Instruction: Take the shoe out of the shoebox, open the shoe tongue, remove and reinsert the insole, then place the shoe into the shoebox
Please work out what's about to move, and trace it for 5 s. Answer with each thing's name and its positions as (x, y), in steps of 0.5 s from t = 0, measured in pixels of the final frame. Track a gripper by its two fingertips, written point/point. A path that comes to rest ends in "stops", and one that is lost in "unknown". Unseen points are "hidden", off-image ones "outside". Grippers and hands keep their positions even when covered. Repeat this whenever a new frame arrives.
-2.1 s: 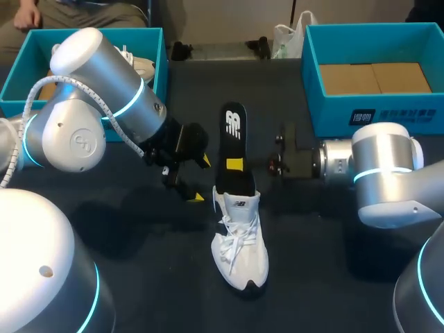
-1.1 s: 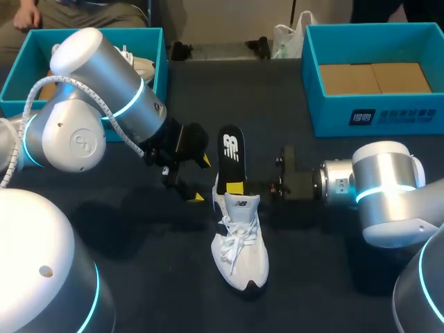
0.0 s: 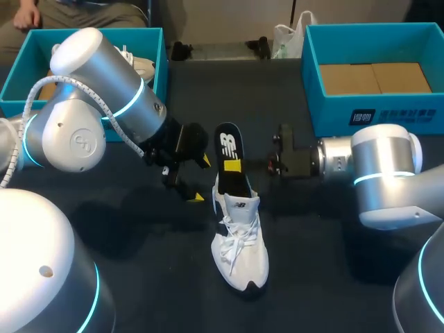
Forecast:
black insole: (234, 185) (237, 196) (236, 204) (236, 204) (237, 207) (237, 215) (237, 215) (237, 218) (239, 223) stops
robot's right gripper: (224, 167)/(224, 166) (227, 181)/(227, 180) (225, 191)/(226, 190) (224, 179)/(225, 178) (227, 175)/(227, 174) (227, 190)/(228, 190) (225, 182)/(227, 181) (226, 173)/(226, 173) (229, 189)/(229, 189) (223, 183)/(226, 181) (225, 181)/(226, 181)

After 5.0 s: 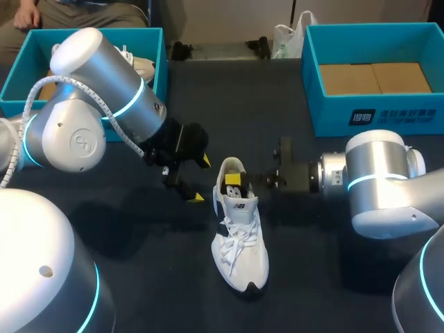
robot's left gripper: (206, 169)/(201, 199) (206, 169)/(201, 199) (206, 169)/(201, 199) (196, 159)/(190, 189) (162, 132)/(159, 160) (129, 93)/(126, 119) (118, 76)/(112, 102) (114, 77)/(102, 103) (106, 75)/(88, 99) stops
robot's right gripper: (225, 181)/(226, 181) (224, 177)/(227, 176) (231, 166)/(234, 165) (242, 150)/(246, 150) (246, 127)/(253, 128) (237, 121)/(237, 121) (232, 126)/(232, 126) (215, 144)/(215, 144) (210, 159)/(210, 159) (219, 171)/(219, 171) (229, 179)/(229, 179)

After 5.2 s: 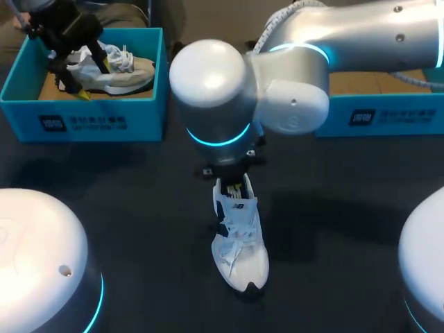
robot's right gripper: (235, 187)/(235, 187) (243, 197)/(243, 197) (243, 201)/(243, 201) (237, 206)/(237, 206) (244, 202)/(244, 202) (243, 199)/(243, 199) (250, 198)/(250, 198) (244, 208)/(244, 208) (234, 202)/(234, 202) (233, 202)/(233, 202) (232, 195)/(232, 195)

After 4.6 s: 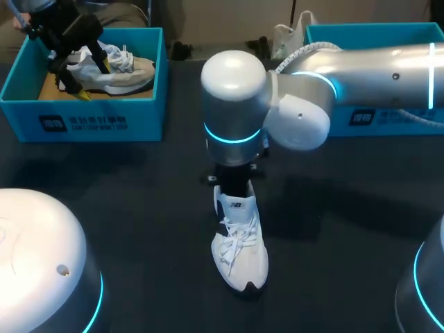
robot's right gripper: (232, 201)/(232, 201) (232, 196)/(232, 196) (223, 203)/(250, 200) (216, 204)/(254, 199) (215, 211)/(254, 208) (216, 226)/(258, 226) (216, 239)/(260, 240) (224, 254)/(253, 254) (233, 232)/(246, 232) (237, 215)/(244, 215) (234, 209)/(239, 209)

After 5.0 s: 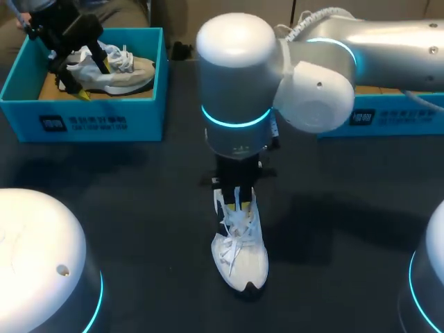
robot's right gripper: (234, 209)/(239, 209) (234, 209)/(238, 209) (224, 199)/(230, 197) (226, 171)/(234, 165) (222, 176)/(236, 148) (228, 175)/(235, 144) (230, 180)/(231, 150) (237, 183)/(234, 153) (236, 186)/(234, 157) (235, 178)/(234, 165) (235, 174)/(234, 170)

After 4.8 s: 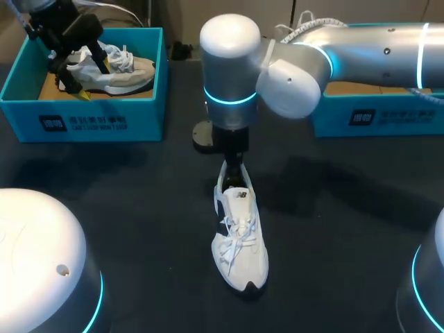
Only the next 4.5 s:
white sneaker: (239, 228) (244, 216) (249, 204) (262, 186) (305, 140) (341, 109) (360, 78) (378, 49) (405, 31) (400, 8)
robot's right gripper: (234, 178)/(234, 169) (239, 167)/(239, 163) (251, 141)/(251, 137) (262, 138)/(262, 133) (301, 81)/(301, 76) (327, 66)/(327, 62) (361, 17)/(361, 13) (359, 8)/(359, 4) outside outside

